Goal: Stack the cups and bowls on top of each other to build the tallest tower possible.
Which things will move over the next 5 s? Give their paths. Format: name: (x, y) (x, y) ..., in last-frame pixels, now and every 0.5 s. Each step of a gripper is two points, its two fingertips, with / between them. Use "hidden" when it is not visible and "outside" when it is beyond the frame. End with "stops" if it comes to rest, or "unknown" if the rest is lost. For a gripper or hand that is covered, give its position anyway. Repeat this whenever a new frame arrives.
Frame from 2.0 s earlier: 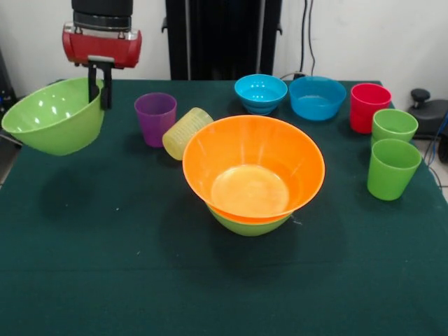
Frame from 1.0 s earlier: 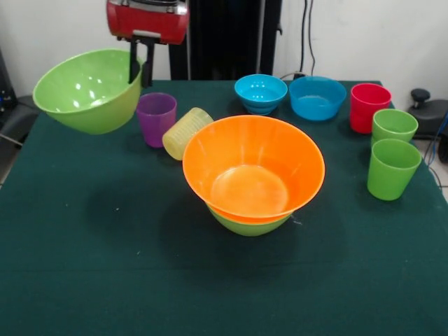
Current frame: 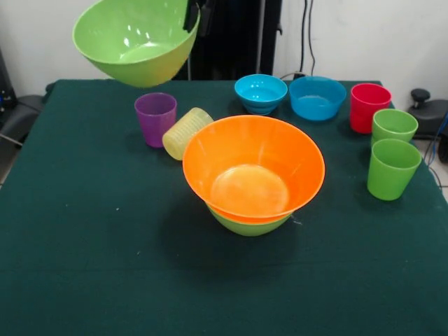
green bowl: (137, 41) (104, 16) (96, 5) (114, 10) (135, 30) (146, 47) (161, 48) (170, 49) (177, 53) (185, 58) (190, 59)
gripper: (199, 34)/(199, 34) (166, 1)/(166, 1) (158, 1)/(158, 1) (174, 4)/(174, 4) (195, 24)/(195, 24) (201, 48)/(201, 48) (213, 51)/(213, 51) (223, 49)/(223, 49) (226, 53)/(226, 53) (242, 61)/(242, 61) (242, 60)/(242, 60)

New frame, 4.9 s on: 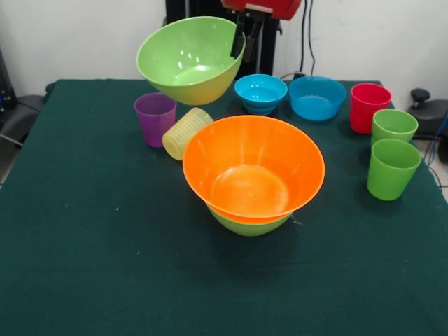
green bowl: (192, 60) (182, 56) (175, 51) (201, 49) (226, 56) (232, 67) (232, 84) (235, 103) (247, 127) (257, 165) (256, 183)
gripper: (244, 60)/(244, 60) (236, 56)/(236, 56) (227, 52)/(227, 52) (254, 45)/(254, 45) (288, 52)/(288, 52) (296, 65)/(296, 65) (297, 83)/(297, 83) (302, 103)/(302, 103) (314, 123)/(314, 123) (339, 139)/(312, 134) (349, 140)/(313, 133)

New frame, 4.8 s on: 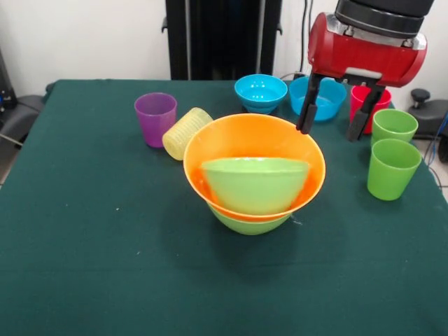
gripper: (349, 141)/(313, 134) (344, 133)/(307, 125) (346, 101)/(307, 92) (339, 110)/(298, 101) (298, 143)/(257, 134) (285, 160)/(246, 152) (288, 173)/(251, 166) (287, 194)/(253, 187) (269, 193)/(269, 193) (298, 191)/(263, 185) (303, 185)/(268, 178)

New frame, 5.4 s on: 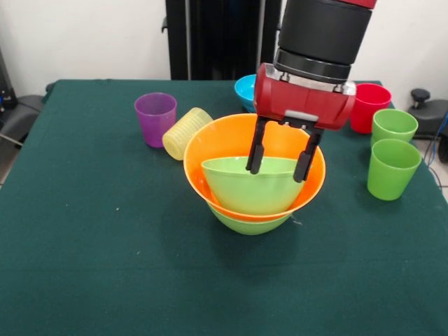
gripper: (296, 181)/(262, 174) (282, 178)/(249, 170) (280, 181)/(247, 174) (284, 184)/(251, 178) (290, 183)/(258, 176) (286, 173)/(255, 166) (284, 177)/(253, 171) (281, 188)/(250, 181) (270, 188)/(260, 186) (268, 186)/(268, 186) (284, 189)/(254, 183)

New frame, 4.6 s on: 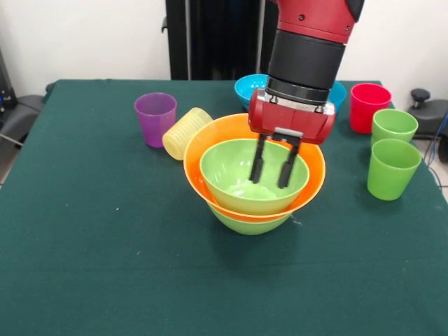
gripper: (274, 186)/(265, 185) (279, 192)/(250, 186) (258, 202)/(230, 196) (256, 204)/(229, 198) (254, 205)/(226, 198) (262, 186)/(232, 180) (261, 134)/(230, 126) (236, 73)/(207, 65) (242, 56)/(217, 49) (268, 54)/(244, 49) (289, 59)/(265, 55)

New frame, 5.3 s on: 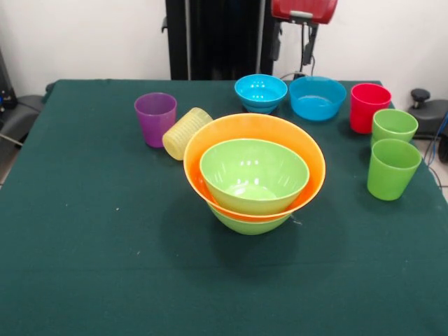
gripper: (302, 64)/(279, 60) (312, 70)/(289, 66) (327, 76)/(304, 72) (330, 80)/(308, 75) (332, 81)/(310, 77) (345, 81)/(322, 78) (367, 79)/(344, 76) (375, 81)/(351, 79) (358, 95)/(335, 92) (346, 100)/(325, 97) (349, 99)/(328, 96)

